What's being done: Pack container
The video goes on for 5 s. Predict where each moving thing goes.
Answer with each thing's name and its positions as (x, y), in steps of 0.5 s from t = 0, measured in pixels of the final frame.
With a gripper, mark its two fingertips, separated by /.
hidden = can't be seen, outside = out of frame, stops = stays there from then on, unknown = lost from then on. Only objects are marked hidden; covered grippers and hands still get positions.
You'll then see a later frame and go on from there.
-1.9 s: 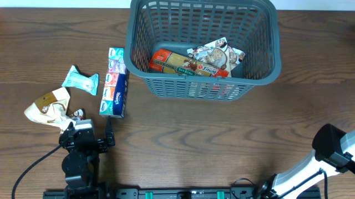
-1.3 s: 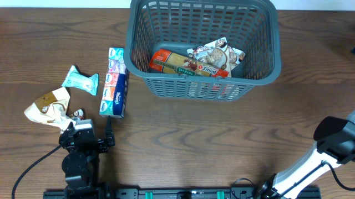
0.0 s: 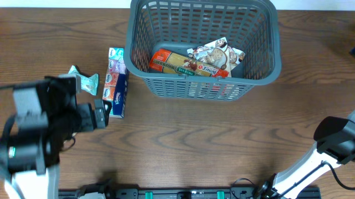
Kleenex tissue multipack: (114, 82) (114, 82) (114, 82) (114, 82) (114, 82) (114, 82) (112, 79) (85, 66) (88, 49) (110, 30) (170, 30)
robot's left gripper: (71, 105)/(105, 104) (83, 95)/(112, 93) (86, 82)/(114, 79) (95, 84)/(121, 82) (104, 93)/(129, 92) (104, 90)/(128, 89) (115, 88)/(118, 88) (97, 82)/(100, 81) (78, 50)/(83, 49) (109, 22)/(116, 22) (178, 24)/(183, 25)

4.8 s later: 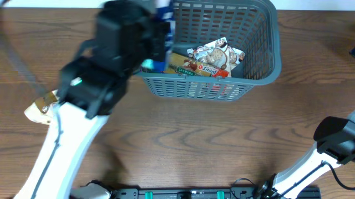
Kleenex tissue multipack: (158, 28) (183, 32) (197, 35) (200, 41) (198, 49) stops
robot's left gripper: (159, 20)/(165, 21) (187, 34)/(192, 35) (195, 43)/(199, 45) (194, 54)/(200, 56) (187, 52)/(209, 62) (180, 27)/(208, 39) (45, 26)/(92, 20) (2, 94)/(28, 63) (34, 109)/(52, 84) (38, 113)/(63, 96) (25, 127)/(46, 105)

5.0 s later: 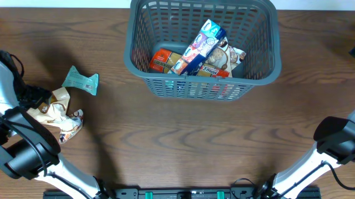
cream and brown snack pouch: (56, 113) (56, 113) (57, 114) (59, 115) (55, 111) (45, 101) (34, 91) (98, 41) (159, 18) (184, 35) (179, 48)
robot's left gripper: (25, 127)/(46, 105) (49, 132)/(68, 111) (51, 133)/(70, 113) (53, 129)/(72, 110) (53, 126)/(71, 109) (62, 118)/(62, 118) (26, 87)/(26, 87) outside (173, 4)/(174, 3) (189, 28)/(190, 28) (159, 30)/(182, 30)

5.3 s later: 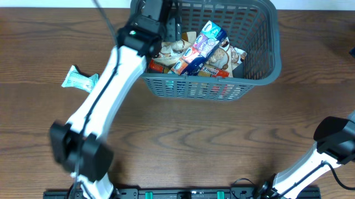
small teal wipes packet: (81, 81) hidden (81, 81) (81, 81) (81, 81) (81, 81) (81, 81) (81, 81) (81, 84) (80, 73) (103, 21)
robot's left gripper: (148, 18)/(175, 18) (40, 30)/(76, 13) (36, 67)/(49, 39) (74, 74)/(80, 52) (77, 79)/(84, 60) (67, 87)/(73, 67) (73, 87)/(79, 67) (79, 96)/(85, 77) (83, 90)/(84, 87) (86, 78)/(86, 77) (87, 1)/(88, 0)

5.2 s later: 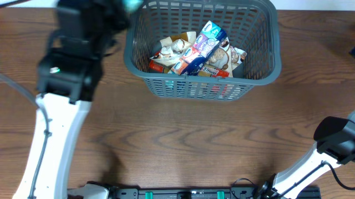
small teal wipes packet: (119, 1) (189, 12) (184, 30) (181, 40) stops
robot's left gripper: outside (190, 23)/(191, 23) (184, 37)/(199, 38) (162, 23)/(185, 23) (72, 25)/(108, 16) (6, 126)/(46, 103) outside/(1, 180) outside outside/(31, 153) (29, 123)/(76, 118) (64, 115)/(101, 114)

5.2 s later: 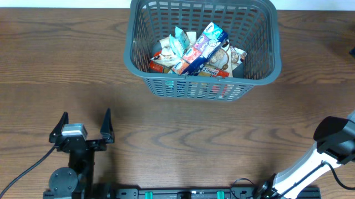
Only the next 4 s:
robot's left gripper: (67, 113)/(103, 112) (78, 114)/(110, 113) (82, 116)/(112, 115) stops
robot's right gripper: outside outside outside outside outside outside (347, 25)/outside outside/(347, 2) (280, 57)/(314, 65)

